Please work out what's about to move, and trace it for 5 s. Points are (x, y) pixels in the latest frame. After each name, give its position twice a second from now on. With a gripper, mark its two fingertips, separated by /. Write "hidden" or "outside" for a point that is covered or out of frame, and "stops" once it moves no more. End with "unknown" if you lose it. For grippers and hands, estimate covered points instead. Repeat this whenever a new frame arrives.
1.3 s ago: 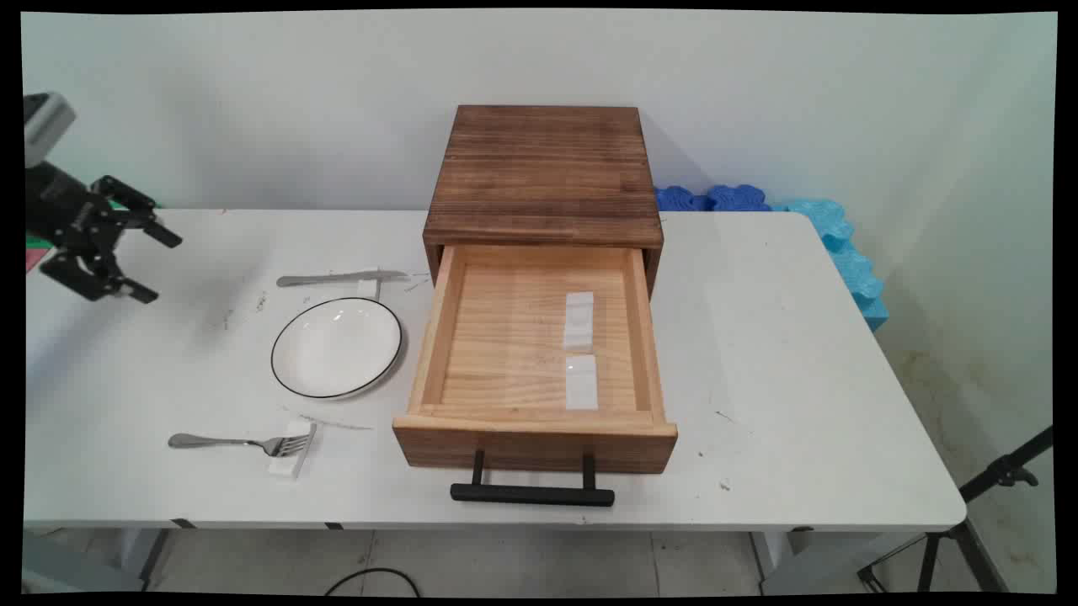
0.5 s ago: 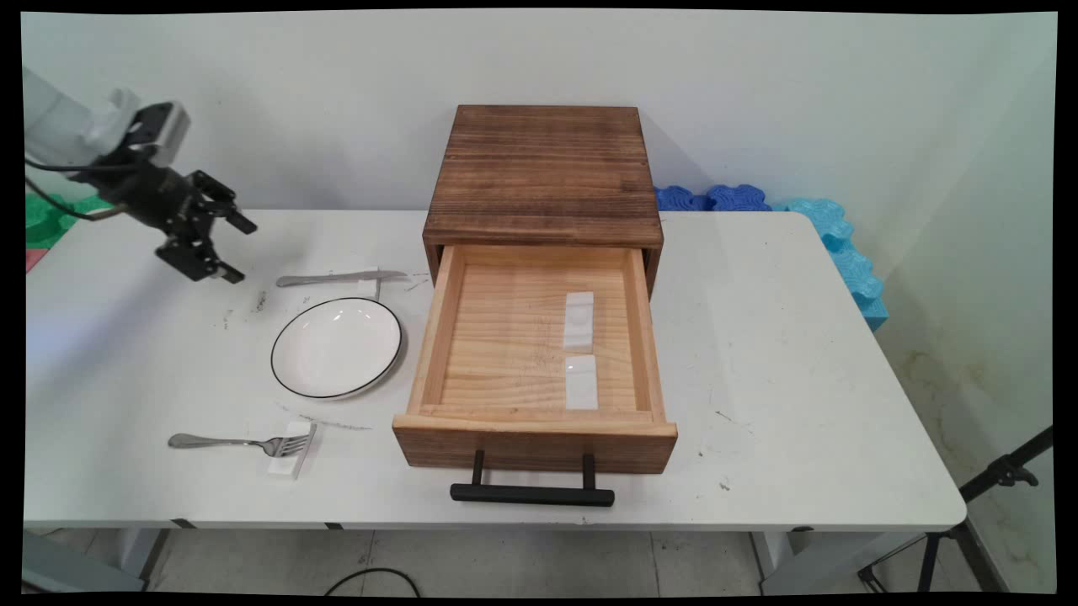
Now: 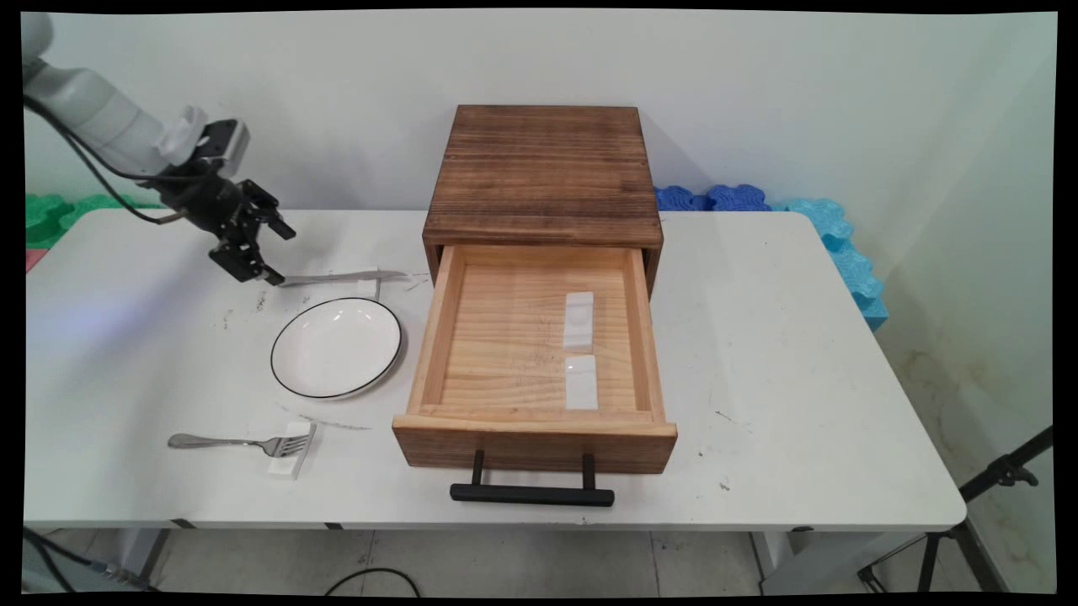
silver table knife: (342, 278) (342, 278) (342, 278) (342, 278) (342, 278) (342, 278) (342, 278) (341, 278) (334, 276) (321, 271) (309, 268)
black robot gripper: (281, 281)/(293, 234) (295, 286)/(307, 240) (309, 290)/(322, 247) (322, 295)/(335, 253) (327, 296)/(341, 255) (332, 293)/(344, 260) (337, 287)/(346, 270) (340, 283)/(346, 276) (334, 283)/(340, 275) (321, 278)/(326, 269) (310, 274)/(315, 265)

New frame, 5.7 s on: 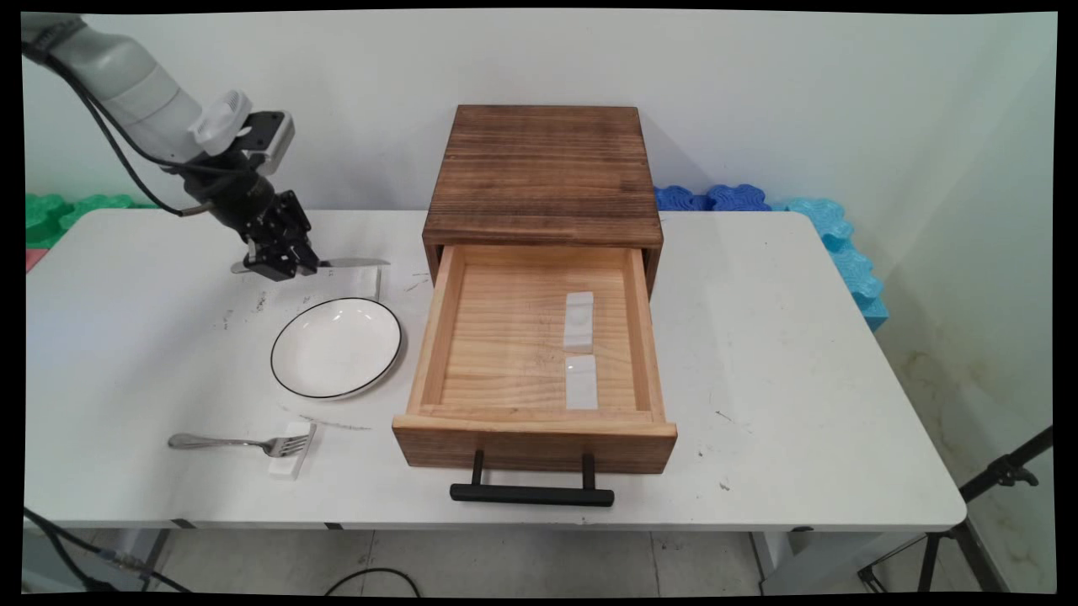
silver table knife: (310, 264) (337, 255) (376, 251) (428, 253) (481, 256) (515, 260) (537, 273) (547, 287) (547, 298) (545, 304) (543, 307)
black robot gripper: (312, 271)/(317, 261) (337, 263)/(342, 253) (377, 259)/(382, 249) (428, 260)/(432, 250) (481, 262)/(485, 252) (514, 268)/(517, 258) (535, 280)/(539, 270) (544, 295)/(547, 285) (544, 305)/(547, 295) (542, 312)/(545, 302) (540, 316)/(544, 306)

